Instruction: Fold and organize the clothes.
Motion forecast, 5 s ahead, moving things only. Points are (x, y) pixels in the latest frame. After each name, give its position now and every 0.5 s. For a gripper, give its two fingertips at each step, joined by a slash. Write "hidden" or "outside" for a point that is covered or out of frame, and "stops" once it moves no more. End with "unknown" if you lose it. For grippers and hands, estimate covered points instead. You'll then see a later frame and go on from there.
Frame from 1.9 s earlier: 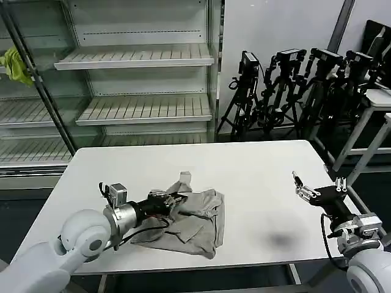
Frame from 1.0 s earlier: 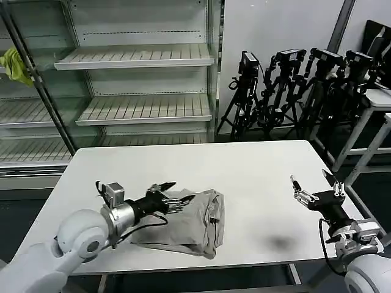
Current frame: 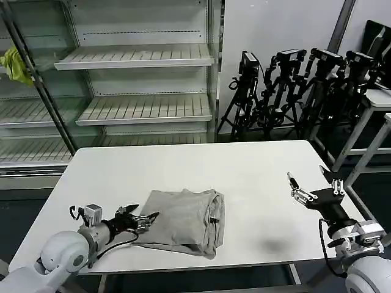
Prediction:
gray polo shirt: (182, 223) (182, 223) (182, 223) (169, 221) (117, 212) (97, 199) (76, 185) (81, 188) (103, 196) (129, 196) (152, 194)
robot's left gripper: (140, 203)/(158, 209) (150, 209)/(151, 209) (153, 209)/(153, 210) (142, 207)/(142, 208) (95, 197)/(95, 197) (47, 167)/(48, 167) (33, 143)/(34, 144) (90, 180)/(91, 181) (125, 190)/(127, 191) (155, 184)/(156, 185) (171, 172)/(189, 178)
robot's right gripper: (291, 171)/(318, 165) (291, 172)/(318, 167) (292, 172)/(319, 167) (292, 170)/(319, 165) (285, 167)/(311, 160) (284, 164)/(310, 158) (285, 167)/(310, 162) (290, 172)/(316, 167) (293, 176)/(319, 171) (295, 184)/(321, 178) (295, 192)/(322, 186)

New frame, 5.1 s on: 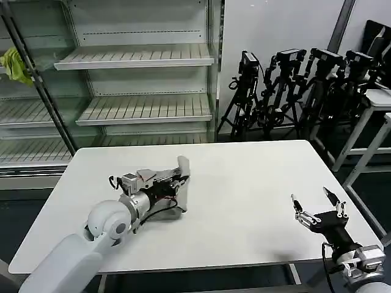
gray polo shirt: (156, 193) (166, 197) (166, 197) (166, 197) (166, 197) (166, 197) (175, 200) (191, 202) (207, 202) stops
robot's left gripper: (175, 171)/(193, 177) (181, 162)/(200, 168) (125, 152)/(145, 159) (74, 159)/(100, 166) (59, 164)/(88, 171) (51, 167)/(81, 174) (53, 169)/(83, 176) (64, 170)/(93, 177) (76, 172)/(103, 179) (89, 172)/(114, 178) (94, 149)/(119, 155)
robot's right gripper: (295, 193)/(322, 187) (293, 195)/(320, 188) (255, 194)/(278, 189) (208, 190)/(228, 188) (189, 191)/(208, 191) (194, 195)/(194, 195) (205, 201)/(205, 201) (231, 201)/(231, 201) (234, 193)/(254, 191) (246, 186)/(267, 181) (283, 152)/(311, 146)

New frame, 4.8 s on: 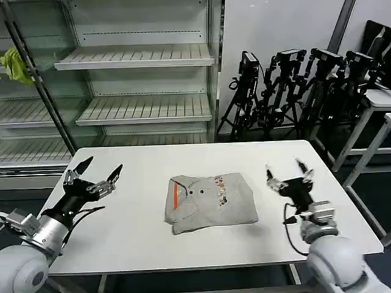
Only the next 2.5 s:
robot's left gripper: (93, 160)/(118, 166) (96, 134)/(121, 141) (88, 119)/(112, 125) (75, 116)/(99, 121) (71, 115)/(95, 120) (75, 117)/(99, 122)
robot's right gripper: (264, 168)/(288, 162) (308, 130)/(342, 121) (322, 123)/(356, 112) (331, 121)/(367, 112) (333, 122)/(369, 114) (337, 122)/(374, 116)

